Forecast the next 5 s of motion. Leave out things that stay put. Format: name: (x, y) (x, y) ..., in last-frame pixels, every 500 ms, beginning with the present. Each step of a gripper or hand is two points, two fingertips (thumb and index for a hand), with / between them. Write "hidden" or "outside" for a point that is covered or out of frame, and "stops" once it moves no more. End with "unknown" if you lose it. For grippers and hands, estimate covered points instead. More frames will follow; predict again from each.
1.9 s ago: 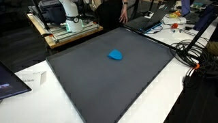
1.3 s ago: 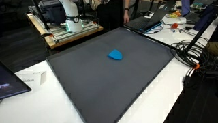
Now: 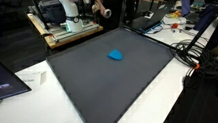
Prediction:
hand on the left: (106, 11)/(105, 16) (101, 5)/(99, 9) outside outside outside outside outside outside outside outside outside
hand on the right: outside (118, 19)/(119, 21) (115, 15)/(115, 17) (110, 9)/(110, 12) (108, 8)/(107, 11) (106, 7)/(105, 11) (104, 6)/(103, 10) (101, 6)/(100, 9) (101, 5)/(100, 7) (101, 4)/(101, 6) (111, 4)/(110, 6)
gripper: (90, 4)/(102, 3) (90, 4)/(102, 3) (90, 4)/(102, 3) (90, 4)/(102, 3) (91, 4)/(102, 3) (96, 4)/(105, 1) (89, 3)/outside outside outside outside outside

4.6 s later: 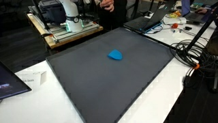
thin wooden stick: hidden hidden hidden hidden hidden hidden hidden (122, 1) (121, 4) (121, 6) (124, 13)
hand on the right: (101, 3)/(101, 6) (113, 4)/(112, 6) (119, 2)/(120, 4) (123, 0)/(124, 2) (124, 0)/(125, 1) (125, 1)/(126, 2) (126, 5)/(126, 8) (126, 7)/(127, 10) (126, 4)/(126, 8) outside outside
gripper: outside outside outside outside outside outside outside outside (121, 0)/outside (121, 1)/(122, 0) (124, 10)/(125, 9)

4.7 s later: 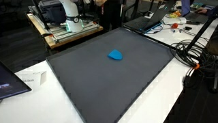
thin wooden stick: (122, 7) (126, 19) (130, 28) (130, 35) (129, 39) (129, 40) (130, 41) (130, 41) (130, 41) (131, 40) (134, 38)
gripper: (122, 4)/(122, 3) (127, 15)/(128, 15) (131, 24)/(132, 24) (131, 31)/(132, 31) (130, 36)/(131, 36) (130, 37)/(131, 37) (132, 37)/(132, 38) (132, 38)/(133, 39) (132, 37)/(133, 38) (133, 38)/(134, 39) (136, 34)/(137, 35)

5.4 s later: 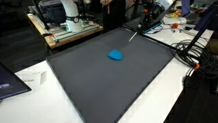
thin wooden stick: (135, 35) (135, 31) (134, 29) (127, 27) (119, 28) (116, 33) (116, 40) (117, 45) (116, 48) (115, 51) (113, 54)
hand on the right: (129, 3)/(130, 6) (127, 5)/(128, 8) (125, 4)/(126, 7) (124, 3)/(124, 5) outside outside (122, 4)/(123, 7) stops
gripper: (137, 31)/(138, 32) (137, 27)/(138, 28) (136, 25)/(137, 25) (128, 22)/(129, 22) (119, 24)/(120, 23) (113, 30)/(114, 29) (113, 39)/(115, 37) (114, 44)/(115, 43) (113, 48)/(114, 47) (111, 53)/(112, 52) (111, 53)/(112, 52)

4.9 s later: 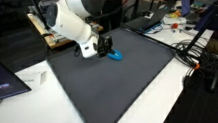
thin wooden stick: (114, 54) (109, 57) (107, 57) (105, 56) (104, 55) (108, 50) (113, 45) (116, 42) (116, 43) (115, 45) (114, 45)
hand on the right: (122, 3)/(123, 6) (123, 4)/(123, 7) (123, 4)/(123, 7) (123, 5)/(123, 8) (123, 5)/(123, 8) (124, 5)/(125, 8) (125, 6)/(126, 9) (126, 6)/(127, 9) stops
gripper: (111, 53)/(112, 52) (106, 57)/(107, 56) (101, 58)/(101, 57) (99, 57)/(99, 56) (100, 55)/(100, 53) (104, 48)/(105, 46) (109, 42)/(110, 41) (113, 40)/(115, 39) (114, 40)/(116, 39) (115, 42)/(116, 41) (113, 43)/(114, 42)

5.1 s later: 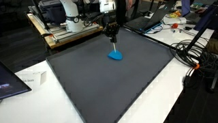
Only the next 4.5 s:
thin wooden stick: (114, 45) (115, 42) (117, 41) (119, 44) (120, 47) (120, 50) (120, 51) (121, 48) (119, 46) (118, 43)
gripper: (113, 42)/(114, 42) (115, 37)/(116, 37) (116, 37)/(117, 36) (119, 40)/(120, 40) (119, 46)/(120, 46) (120, 48)/(121, 48) (120, 48)/(121, 48) (121, 46)/(122, 46) (119, 42)/(120, 42) (117, 41)/(118, 40)

